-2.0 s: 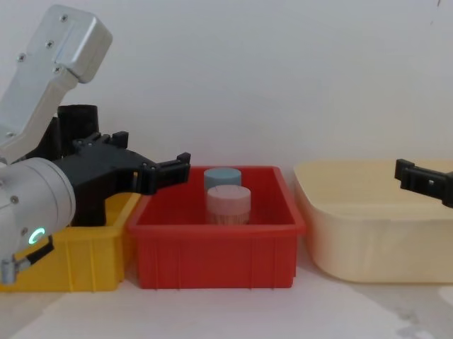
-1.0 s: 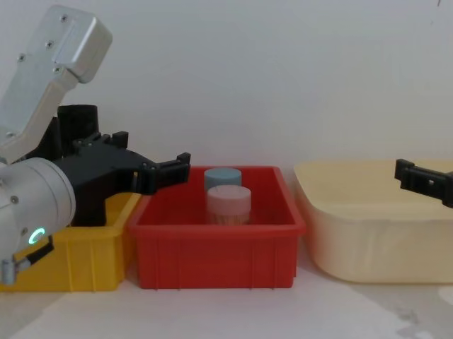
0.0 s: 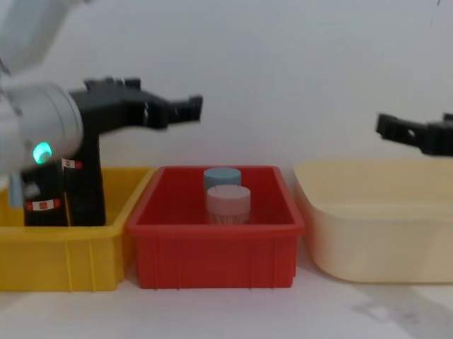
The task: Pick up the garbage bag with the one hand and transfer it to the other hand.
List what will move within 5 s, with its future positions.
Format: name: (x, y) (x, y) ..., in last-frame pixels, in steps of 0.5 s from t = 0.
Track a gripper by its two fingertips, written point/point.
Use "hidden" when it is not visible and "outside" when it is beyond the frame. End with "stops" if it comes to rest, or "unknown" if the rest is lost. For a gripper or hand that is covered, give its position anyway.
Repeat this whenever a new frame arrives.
left gripper: (199, 109)/(137, 88) (116, 45)/(55, 33) (18, 61)/(0, 55) outside outside (23, 147)/(0, 140) (45, 149)/(8, 142) (74, 149)/(26, 142) (84, 148)/(38, 142) (84, 148)/(44, 143) (84, 148)/(51, 144)
right gripper: (379, 126)/(446, 123) (285, 69)/(330, 69) (207, 78)/(244, 76) (187, 99)/(222, 95) (182, 106)/(216, 100) (181, 114)/(216, 108) (184, 127)/(219, 120) (188, 147)/(222, 139) (191, 166)/(223, 157) (195, 182)/(227, 172) (199, 195)/(229, 185)

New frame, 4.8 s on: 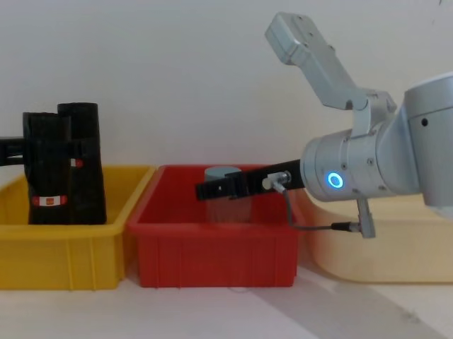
black garbage bag roll: (48, 188) (49, 188) (51, 187) (53, 186) (65, 131) (108, 40) (205, 24) (301, 9) (345, 13) (362, 15) (367, 15)
pink-lidded toothpick jar: (229, 224) (229, 224) (229, 224) (230, 224) (234, 172) (280, 76) (366, 68) (452, 61) (450, 210) stops
left gripper: (84, 148)/(48, 143) (84, 148)/(56, 144) (85, 147)/(62, 144) (86, 145)/(66, 143) (98, 91)/(78, 90) (140, 0)/(120, 0) outside outside outside outside outside
right gripper: (197, 192)/(229, 182) (202, 200)/(229, 190) (206, 206)/(230, 196) (207, 206)/(230, 196) (211, 150)/(236, 143) (257, 55)/(284, 49) (349, 48)/(368, 43) (442, 40)/(452, 37) outside (431, 64)/(452, 61) (415, 57)/(438, 54)

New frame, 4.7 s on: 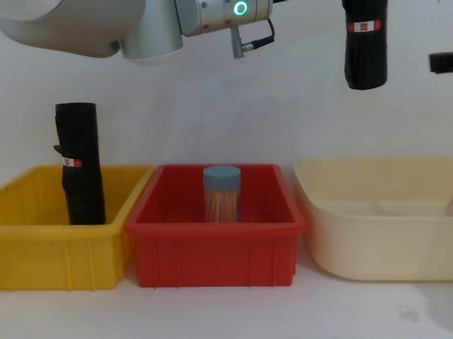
black garbage bag roll: (365, 16) (368, 14) (371, 13) (374, 12) (381, 8) (382, 7) (386, 9) (409, 72) (431, 172) (444, 183) (417, 190)
pink-lidded toothpick jar: (452, 212) (452, 212) (452, 211) (452, 211) (452, 211) (452, 211) (452, 211) (452, 211) (452, 212) (448, 217) (442, 215)
right gripper: (431, 64)/(452, 61) (404, 53)/(428, 49) (376, 43)/(404, 37) (349, 32)/(380, 25) (355, 31)/(375, 25) (357, 30)/(377, 25) (361, 32)/(381, 26) (377, 42)/(397, 37) (389, 54)/(412, 46) (392, 59)/(417, 50) (394, 60)/(418, 52)

